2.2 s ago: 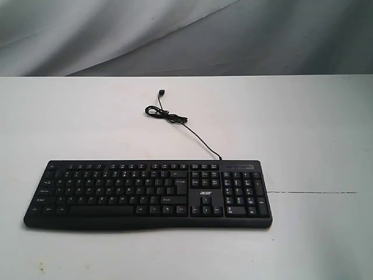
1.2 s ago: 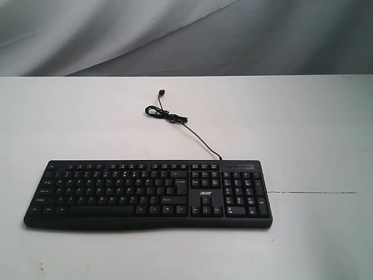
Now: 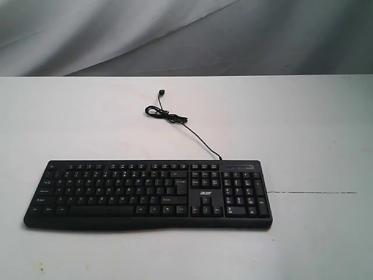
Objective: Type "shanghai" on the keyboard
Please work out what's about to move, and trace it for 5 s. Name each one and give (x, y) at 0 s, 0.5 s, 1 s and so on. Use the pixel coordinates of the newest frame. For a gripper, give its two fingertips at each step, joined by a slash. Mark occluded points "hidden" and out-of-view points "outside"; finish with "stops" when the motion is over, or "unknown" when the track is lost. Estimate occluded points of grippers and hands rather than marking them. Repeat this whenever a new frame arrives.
robot's right gripper: outside (192, 77)/(192, 77) (146, 104)/(146, 104) (125, 113)/(125, 113) (106, 139)/(106, 139) (87, 159)/(87, 159) (67, 168)/(67, 168) (62, 186)/(62, 186) stops

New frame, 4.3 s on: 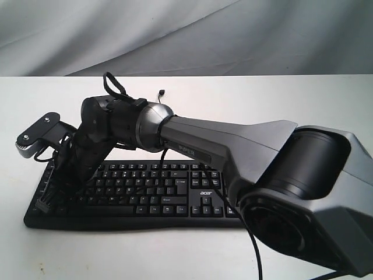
robot's right gripper: (59, 190)/(59, 190) (62, 187)/(62, 187) (64, 190)/(64, 190) (76, 183)/(76, 183) (95, 176)/(95, 176) (104, 178)/(104, 178) (105, 186)/(105, 186) (106, 187)/(106, 187) stops

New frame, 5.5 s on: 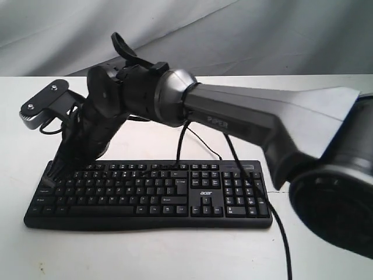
robot's right gripper: (72, 163)/(72, 163) (50, 180)/(50, 180) (50, 188)/(50, 188) (51, 191)/(51, 191) (52, 193)/(52, 193) (59, 174)/(59, 174) (95, 171)/(95, 171) (107, 192)/(107, 192) (108, 197)/(108, 197) stops

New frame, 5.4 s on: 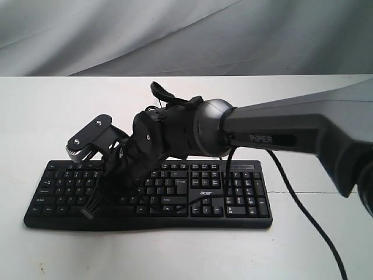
robot's right gripper: (108, 192)/(108, 192) (99, 184)/(99, 184) (95, 184)/(95, 184) (97, 188)/(97, 188) (96, 190)/(96, 190) (94, 182)/(94, 182) (104, 184)/(104, 184) (105, 186)/(105, 186) (107, 190)/(107, 190) (77, 159)/(77, 159) (51, 182)/(51, 182)

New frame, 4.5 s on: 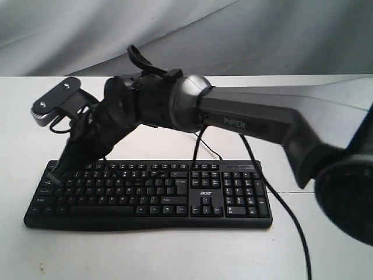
robot's right gripper: (77, 159)/(77, 159) (51, 182)/(51, 182) (52, 188)/(52, 188) (52, 188)/(52, 188) (52, 186)/(52, 186) (70, 146)/(70, 146) (124, 171)/(124, 171) (128, 179)/(128, 179) (128, 179)/(128, 179) (129, 181)/(129, 181) (128, 120)/(128, 120)

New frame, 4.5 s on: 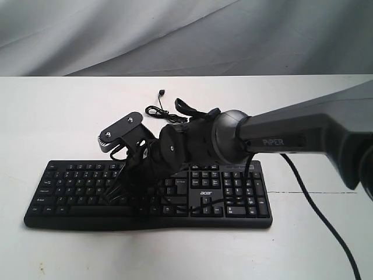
robot's right gripper: (129, 181)/(129, 181) (128, 120)/(128, 120) (218, 160)/(218, 160) (265, 92)/(265, 92) outside outside outside outside outside outside outside

